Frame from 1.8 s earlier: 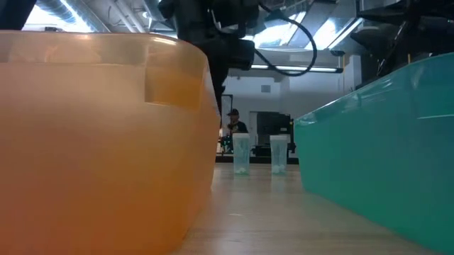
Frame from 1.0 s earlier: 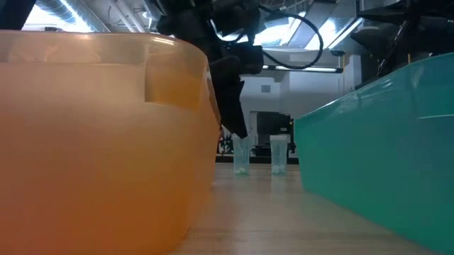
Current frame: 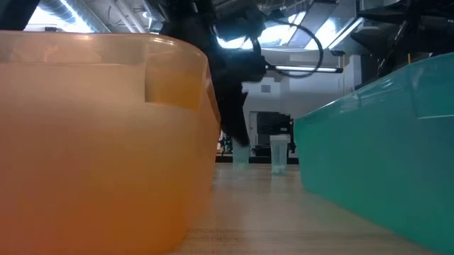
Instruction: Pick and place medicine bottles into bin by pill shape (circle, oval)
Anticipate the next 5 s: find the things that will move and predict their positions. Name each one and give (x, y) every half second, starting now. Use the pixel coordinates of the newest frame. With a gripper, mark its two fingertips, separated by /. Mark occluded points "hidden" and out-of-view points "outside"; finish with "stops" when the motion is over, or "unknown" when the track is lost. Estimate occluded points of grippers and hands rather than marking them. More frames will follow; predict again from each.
teal pill bottle with white cap: (240, 150) (221, 63) (111, 6) hidden hidden hidden hidden hidden hidden hidden hidden
left gripper: (245, 147)/(240, 145) (211, 58)/(225, 49) outside (131, 89)/(155, 89) (145, 119)/(167, 118) (144, 111)/(178, 109) (185, 66)/(197, 61) (239, 76)/(234, 71) (252, 123)/(244, 119) (267, 143)/(261, 139) (280, 148)/(275, 145)

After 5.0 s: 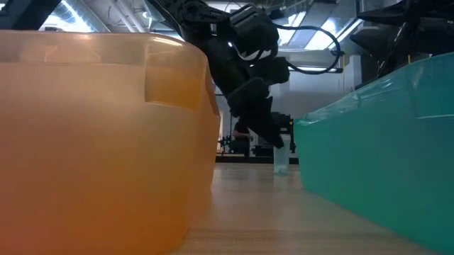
teal pill bottle with white cap: (282, 155) (281, 155) (281, 145) (246, 36) hidden hidden hidden hidden hidden hidden hidden
left gripper: (280, 148)/(275, 145) (286, 145)/(281, 142) (285, 134)/(280, 132) outside outside outside outside (128, 99)/(157, 99) (125, 108)/(167, 108) outside outside
right gripper: (356, 14)/(350, 35) (356, 14)/(350, 35) (356, 15)/(350, 35) (354, 21)/(349, 41) (354, 23)/(348, 42) stops

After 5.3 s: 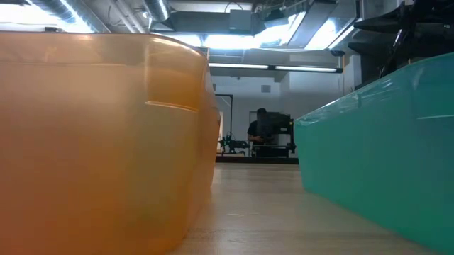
left gripper: outside outside (117, 71)/(138, 64) (121, 84)/(141, 81) (124, 93)/(142, 93) stops
right gripper: (353, 25)/(348, 45) (353, 25)/(348, 45) (353, 25)/(348, 45) (353, 26)/(348, 46) (356, 18)/(353, 34) (360, 8)/(363, 14) (353, 37)/(357, 43) (342, 66)/(349, 76) (337, 80)/(349, 89) (354, 93)/(374, 101) (351, 109)/(371, 115)

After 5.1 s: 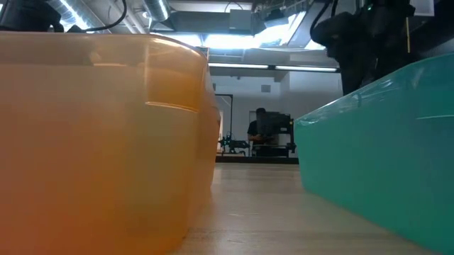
amber pill bottle with white cap: hidden hidden hidden hidden hidden hidden (338, 122) (344, 89) (381, 77) hidden hidden
right gripper: (348, 112)/(369, 118) (339, 125)/(362, 129) (339, 126)/(362, 130) (340, 127)/(362, 130) (337, 128)/(357, 131) (335, 129)/(352, 132) (329, 114)/(348, 113) (335, 68)/(360, 69) (374, 52)/(402, 54) (358, 88)/(387, 90) (330, 125)/(362, 126)

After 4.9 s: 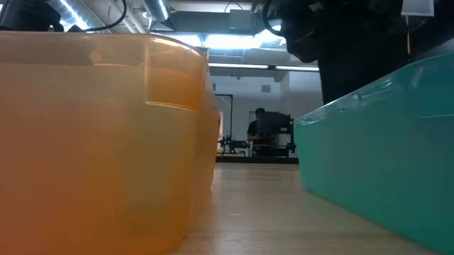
amber pill bottle with white cap: hidden hidden hidden hidden hidden hidden hidden hidden hidden (397, 90) (386, 82)
right gripper: (332, 126)/(362, 127) (321, 119)/(360, 119) (340, 48)/(367, 57) (386, 65)/(412, 71) (419, 96)/(443, 99) (413, 107)/(437, 110) (407, 119)/(430, 122) (405, 125)/(426, 127) (402, 106)/(424, 107) (391, 63)/(423, 63) (375, 50)/(417, 54)

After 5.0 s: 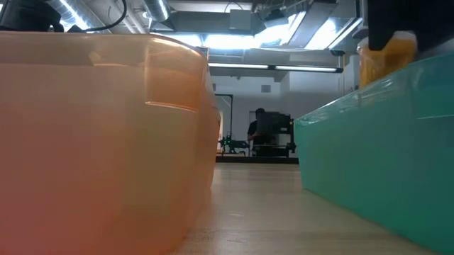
amber pill bottle with white cap: (386, 82) (402, 123) hidden hidden hidden hidden hidden hidden hidden hidden hidden
right gripper: (375, 50)/(417, 54) (393, 94)/(428, 96) (390, 119)/(427, 120) (386, 121)/(429, 122) (373, 101)/(413, 106) (359, 69)/(383, 79) outside outside outside outside outside

